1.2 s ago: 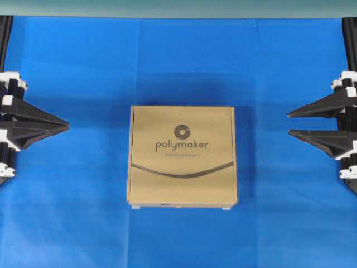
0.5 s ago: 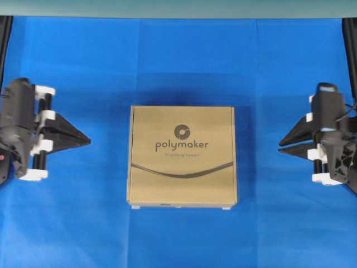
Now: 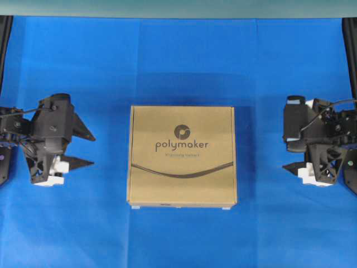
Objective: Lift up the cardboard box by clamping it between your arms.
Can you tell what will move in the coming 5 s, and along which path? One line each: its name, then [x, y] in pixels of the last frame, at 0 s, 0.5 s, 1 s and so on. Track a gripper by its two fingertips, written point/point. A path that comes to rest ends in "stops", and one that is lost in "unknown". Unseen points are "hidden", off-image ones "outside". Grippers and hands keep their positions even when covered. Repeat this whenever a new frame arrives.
brown Polymaker cardboard box: [182, 156] [182, 156] [182, 156] [181, 156] [182, 155] [184, 149] [185, 137] [185, 126] [186, 126] [189, 134] [187, 144]
left gripper: [95, 140]/[94, 163] [105, 137]/[105, 167] [121, 136]/[121, 166] [130, 136]/[129, 167] [131, 134]/[130, 165] [130, 126]/[128, 158] [124, 111]/[122, 146] [116, 95]/[113, 135] [118, 95]/[116, 134] [127, 107]/[125, 143] [130, 120]/[129, 153]
right gripper: [283, 138]/[282, 167] [273, 137]/[274, 167] [247, 138]/[247, 169] [233, 138]/[234, 169] [234, 138]/[235, 168] [239, 130]/[240, 162] [248, 113]/[250, 148] [256, 98]/[258, 137] [257, 98]/[259, 137] [253, 109]/[255, 145] [245, 122]/[246, 154]

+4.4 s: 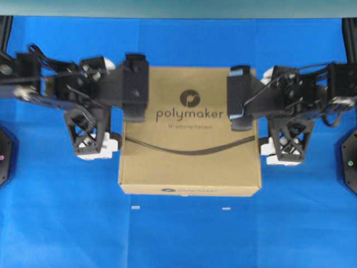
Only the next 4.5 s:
brown Polymaker cardboard box: [190, 132] [187, 142] [185, 152] [183, 155] stops
left gripper: [126, 104]/[124, 141] [130, 117]/[128, 151] [133, 131]/[132, 162] [132, 134]/[131, 165] [130, 135]/[129, 166] [122, 134]/[121, 165] [109, 132]/[108, 163] [101, 127]/[100, 159] [101, 119]/[101, 154] [110, 115]/[110, 150]
right gripper: [254, 107]/[257, 143] [246, 120]/[248, 153] [238, 132]/[239, 163] [235, 135]/[236, 165] [233, 135]/[234, 165] [248, 135]/[249, 165] [267, 135]/[266, 163] [281, 131]/[279, 157] [290, 120]/[288, 148] [295, 112]/[293, 141]

